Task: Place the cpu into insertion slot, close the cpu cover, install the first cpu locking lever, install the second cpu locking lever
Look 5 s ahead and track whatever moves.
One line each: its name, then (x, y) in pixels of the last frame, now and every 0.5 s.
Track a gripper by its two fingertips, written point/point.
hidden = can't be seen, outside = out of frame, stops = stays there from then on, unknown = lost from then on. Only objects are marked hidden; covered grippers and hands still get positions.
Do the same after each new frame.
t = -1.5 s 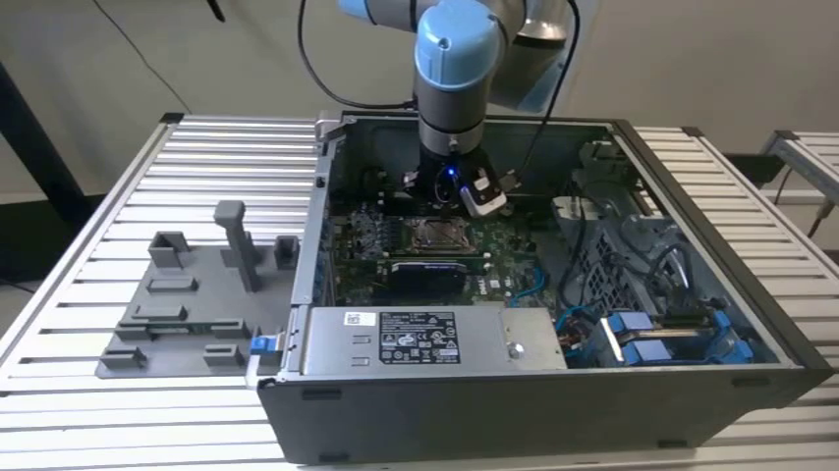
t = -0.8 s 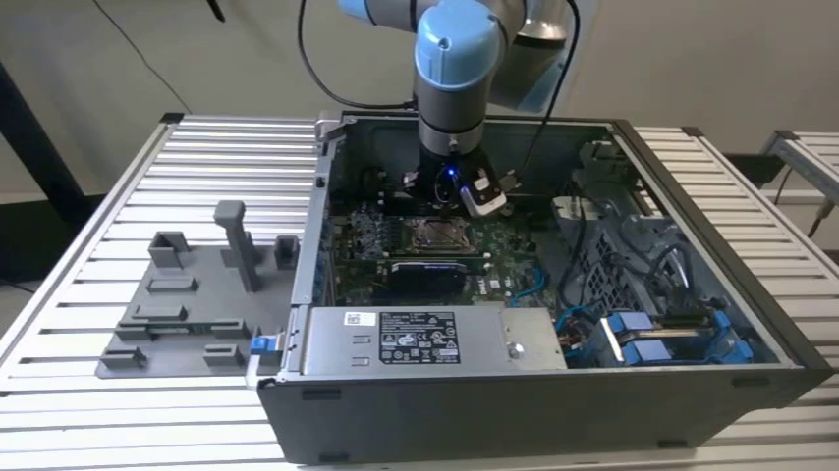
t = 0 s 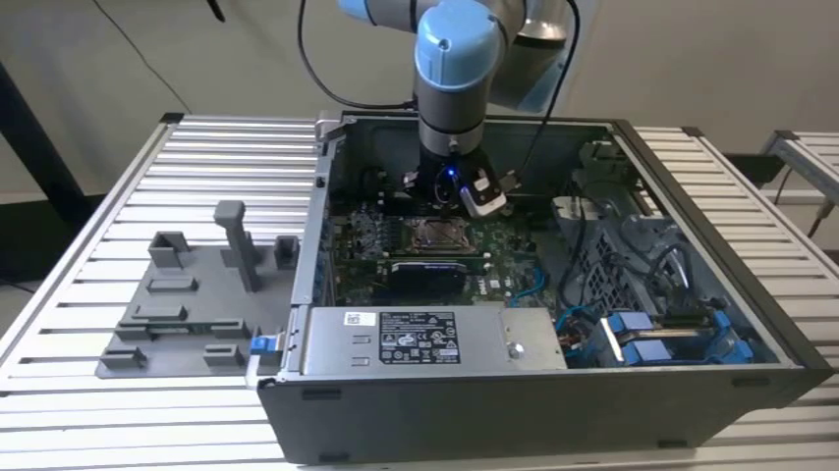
gripper: (445, 216)/(444, 216) (445, 217)/(444, 217) (445, 216)/(444, 216) (444, 209)/(444, 209) (445, 202)/(445, 202) (441, 196)/(441, 196) (431, 192)/(430, 192) (416, 194)/(416, 194) (415, 200)/(414, 200) stops

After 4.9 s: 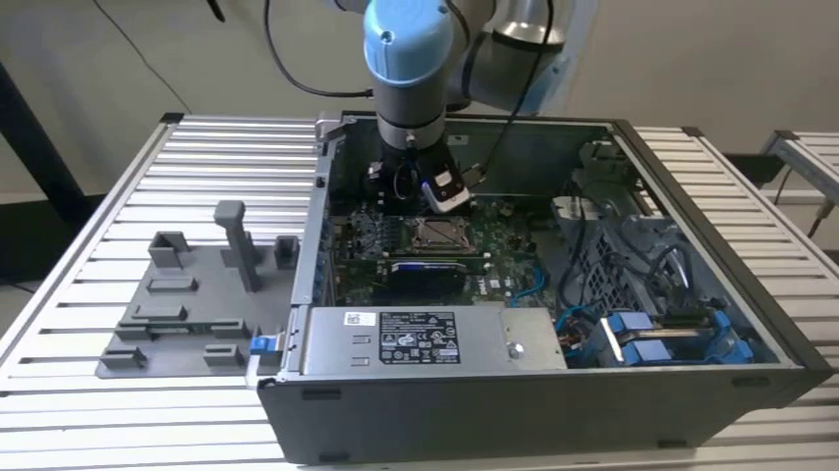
gripper: (415, 206)/(414, 206) (416, 207)/(415, 207) (416, 209)/(416, 209) (416, 209)/(416, 210) (417, 210)/(417, 210) (419, 211)/(419, 211) (422, 212)/(421, 212) (425, 212)/(424, 212) (428, 213)/(428, 213) stops

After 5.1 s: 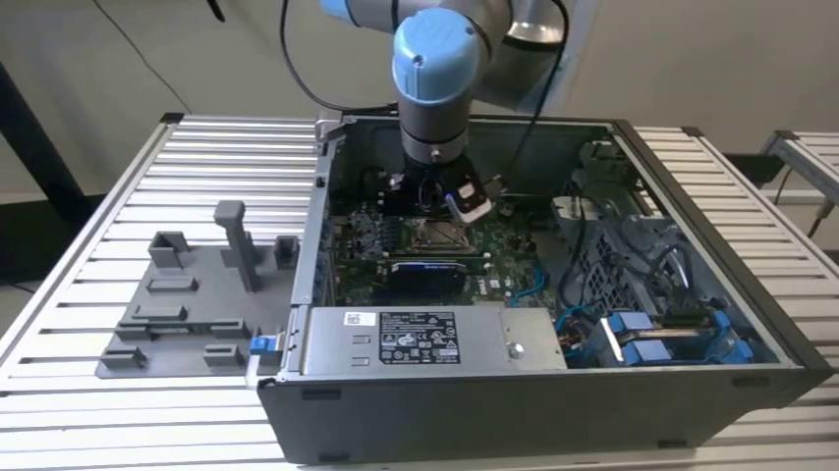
gripper: (434, 214)/(433, 214) (436, 215)/(436, 215) (439, 216)/(439, 216) (441, 216)/(441, 216) (445, 216)/(444, 216) (448, 217)/(448, 217) (450, 218)/(450, 218) (452, 218)/(452, 218) (452, 211)/(452, 211) (452, 204)/(452, 204) (453, 195)/(452, 195)

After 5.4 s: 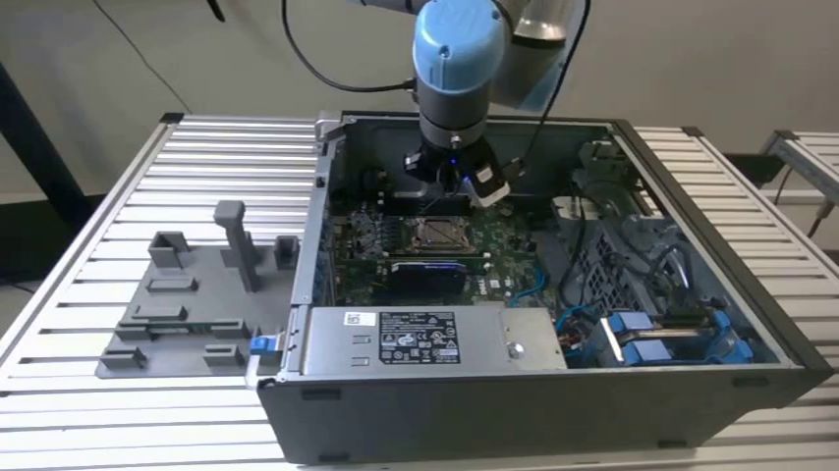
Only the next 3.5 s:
gripper: (449, 190)/(448, 190) (441, 186)/(440, 186) (432, 185)/(431, 185) (426, 183)/(425, 183) (421, 182)/(420, 182) (420, 182)/(420, 182) (417, 185)/(416, 185) (413, 190)/(412, 190)

